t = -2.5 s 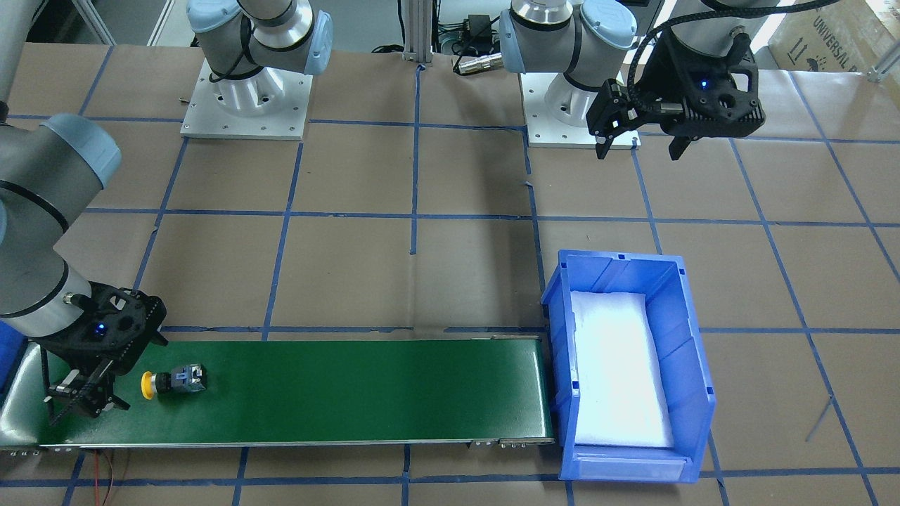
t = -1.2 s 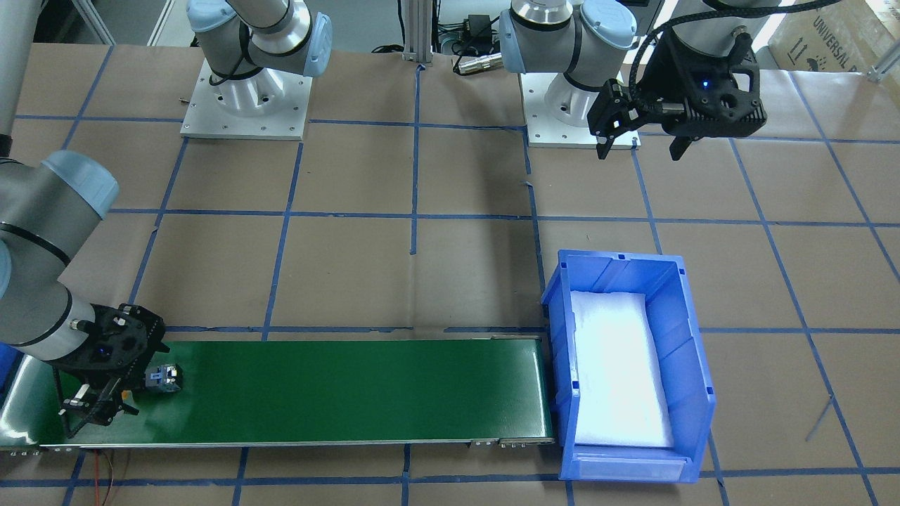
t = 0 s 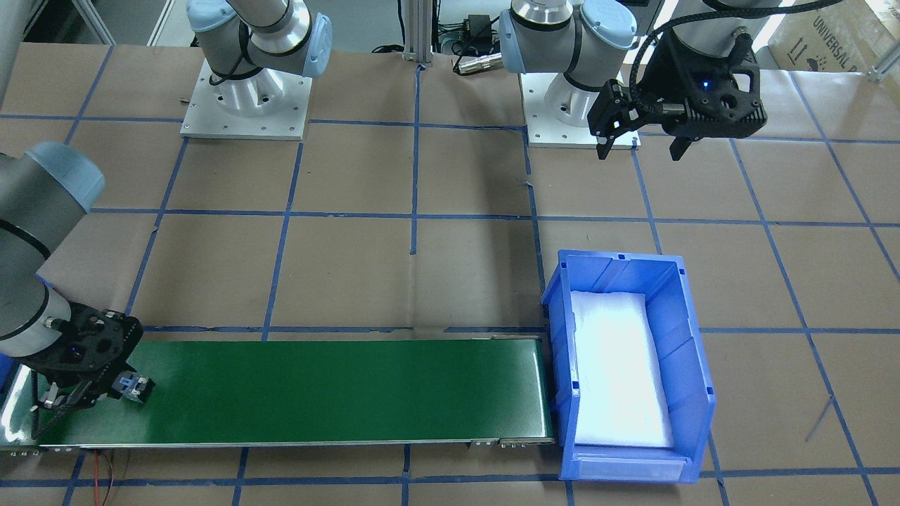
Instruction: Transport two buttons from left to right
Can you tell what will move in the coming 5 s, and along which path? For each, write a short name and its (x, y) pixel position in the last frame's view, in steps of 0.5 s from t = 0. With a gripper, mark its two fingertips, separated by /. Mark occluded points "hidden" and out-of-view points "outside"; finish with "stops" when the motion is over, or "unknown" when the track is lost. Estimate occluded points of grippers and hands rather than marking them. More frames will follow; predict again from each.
robot's right gripper: (126, 376)/(113, 397) (1, 347)/outside outside outside outside outside outside outside outside outside outside

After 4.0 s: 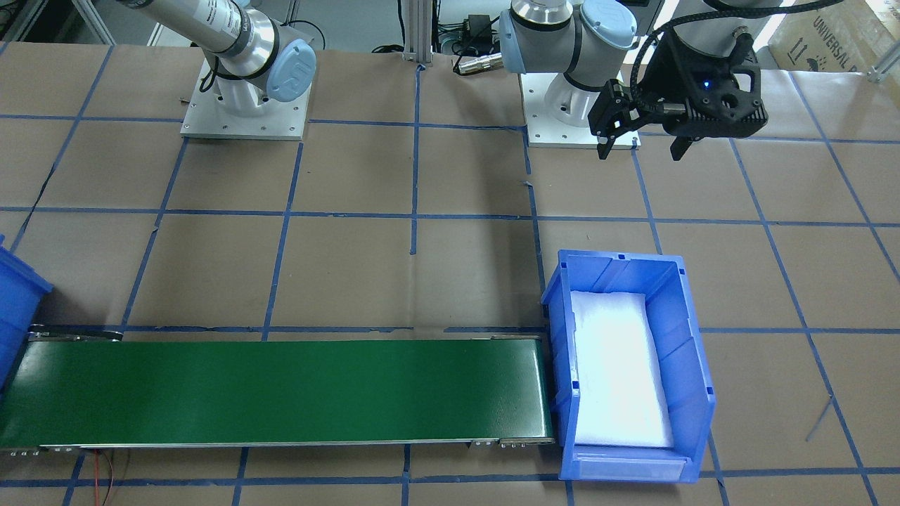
robot's right gripper: outside outside outside outside outside outside outside outside (15, 263)/outside (152, 247)/(75, 240) (274, 224)/(199, 217)

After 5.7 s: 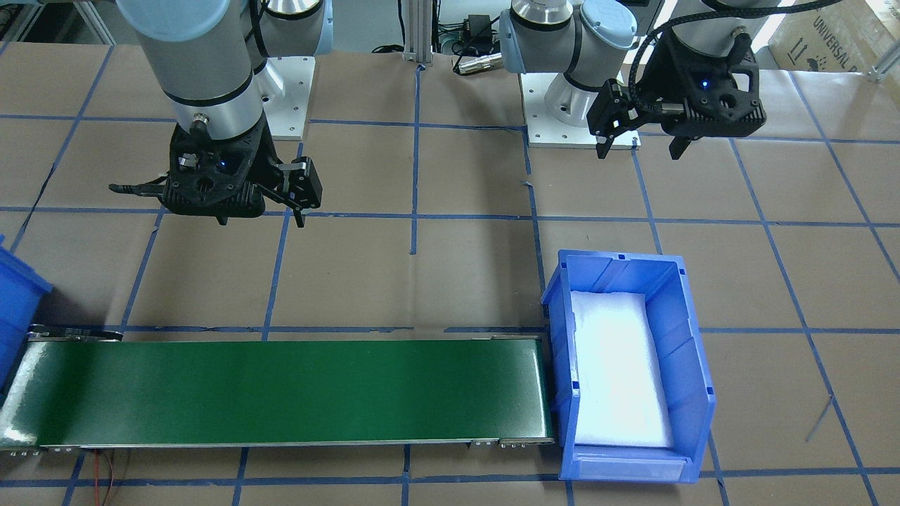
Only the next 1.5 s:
robot's right gripper: (299, 222)/(228, 219) (267, 230)/(196, 228) stops

